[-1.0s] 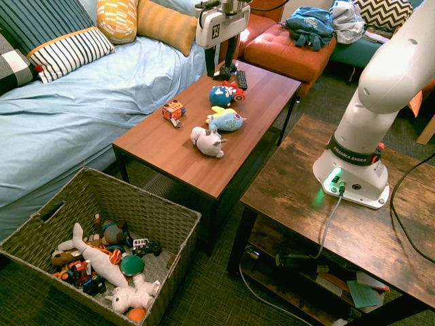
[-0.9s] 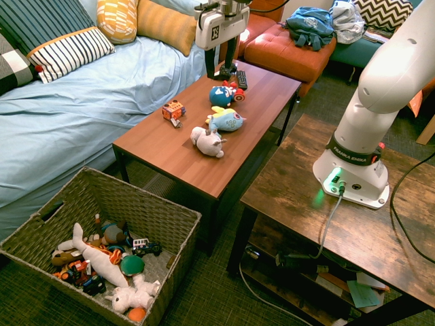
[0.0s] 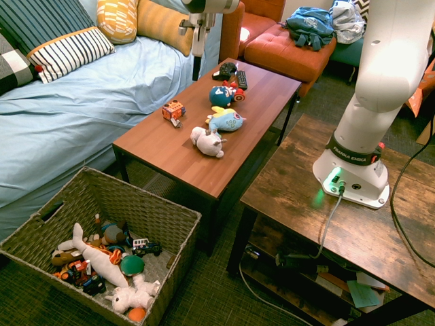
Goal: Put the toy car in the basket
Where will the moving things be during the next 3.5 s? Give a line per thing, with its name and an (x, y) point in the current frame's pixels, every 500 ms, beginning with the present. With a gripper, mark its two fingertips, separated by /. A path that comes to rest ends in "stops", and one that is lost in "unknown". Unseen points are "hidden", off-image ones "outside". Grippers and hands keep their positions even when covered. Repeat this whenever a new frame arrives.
orange toy car: (173, 111) (173, 111) (174, 111) (176, 111) (176, 111) (176, 109) (158, 108) (115, 146)
robot gripper: (195, 80)/(198, 71) (175, 96)/(174, 85) (174, 110)/(172, 100) (178, 112)/(175, 102) (180, 114)/(177, 104) (180, 114)/(177, 106) (164, 112)/(160, 104) (125, 150)/(116, 139)

